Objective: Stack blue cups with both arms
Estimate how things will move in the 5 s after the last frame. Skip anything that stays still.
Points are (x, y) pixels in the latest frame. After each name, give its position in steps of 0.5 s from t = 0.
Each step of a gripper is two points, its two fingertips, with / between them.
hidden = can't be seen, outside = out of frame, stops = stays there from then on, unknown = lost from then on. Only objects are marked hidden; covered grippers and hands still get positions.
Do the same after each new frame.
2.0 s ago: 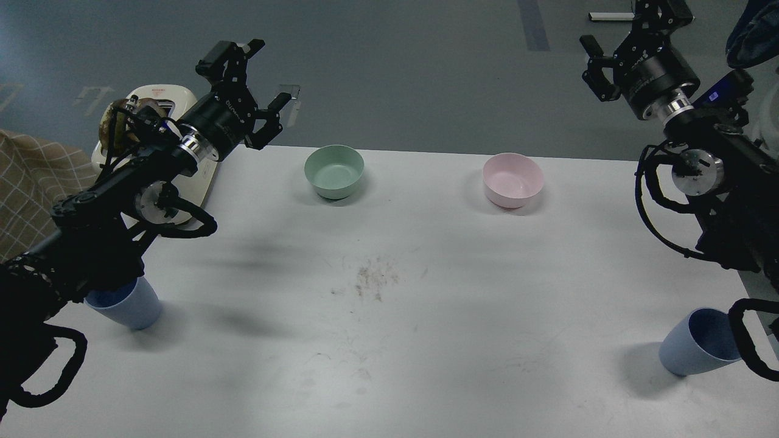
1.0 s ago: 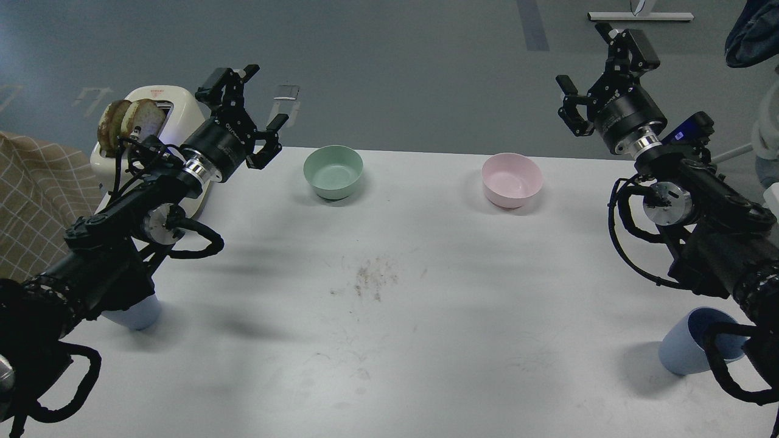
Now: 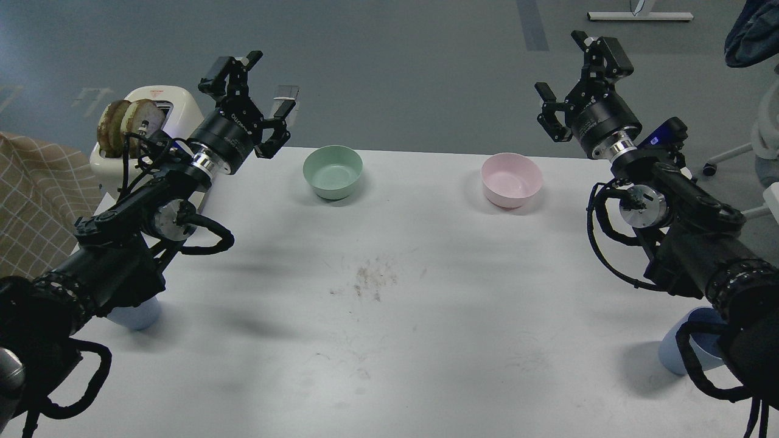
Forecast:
blue cup: (123, 297) (123, 297) (123, 297) (123, 297) (123, 297) (123, 297) (123, 297) (124, 293) (135, 260) (156, 209) (318, 183)
robot's left gripper: (262, 54)/(293, 99) (262, 51)/(294, 96) (266, 53)/(298, 98) (266, 21)/(288, 73) (187, 60)/(164, 76) (87, 207)/(39, 191) (116, 264)/(74, 250) (116, 281)/(92, 273) (106, 277)/(106, 277) (132, 195)/(132, 195) (303, 150)/(303, 150)
robot's right gripper: (579, 33)/(542, 80) (577, 29)/(540, 76) (578, 29)/(540, 76) (583, 28)/(545, 75) (595, 26)/(557, 73) (596, 31)/(557, 78) (599, 33)/(561, 80) (600, 38)/(562, 84) (600, 38)/(561, 84) outside/(577, 42) outside

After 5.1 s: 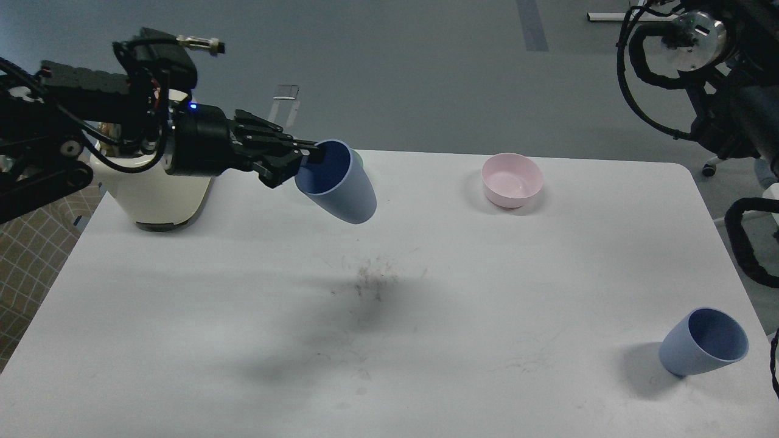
blue cup: (337, 181) (400, 250) (400, 268) (388, 277) stops
robot's left gripper: (324, 159)/(324, 159) (403, 228)/(403, 228) (402, 247)/(402, 247) (391, 270)/(387, 243) (400, 243)/(386, 197) (359, 9)/(330, 25) outside/(308, 28) outside/(330, 45) (336, 13)/(328, 57) (335, 18)/(328, 61) (332, 21)/(325, 65)
robot's right gripper: outside outside outside outside outside outside outside outside (756, 310)/outside (723, 336)/(742, 340) (717, 341)/(717, 341)

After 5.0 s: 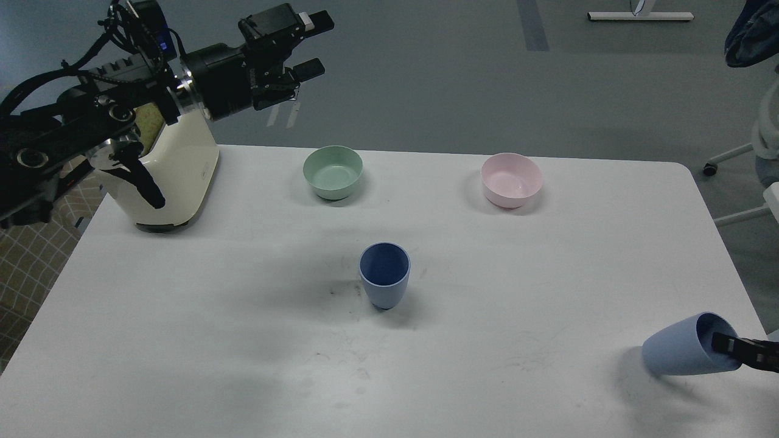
blue cup: (691, 346) (677, 251) (564, 181) (438, 206) (402, 225) (398, 222) (396, 221) (396, 227) (390, 252) stops
robot's left gripper: (333, 21)/(325, 65) (331, 21)/(324, 64) (322, 18)/(316, 62) (324, 18)/(317, 62) (318, 16)/(312, 60) (318, 16)/(312, 60) (314, 16)/(308, 60) (314, 15)/(307, 59) (314, 15)/(307, 59) (312, 15)/(305, 60) (301, 13)/(295, 58)
robot's right gripper: (717, 341)/(717, 341) (716, 255)/(716, 255) (590, 155)/(590, 155) (433, 184)/(433, 184) (408, 199)/(408, 199) (414, 200)/(414, 200) (407, 202)/(407, 202) (405, 209)/(409, 206) (403, 212)/(412, 205) (374, 193)/(416, 168) outside/(512, 19)

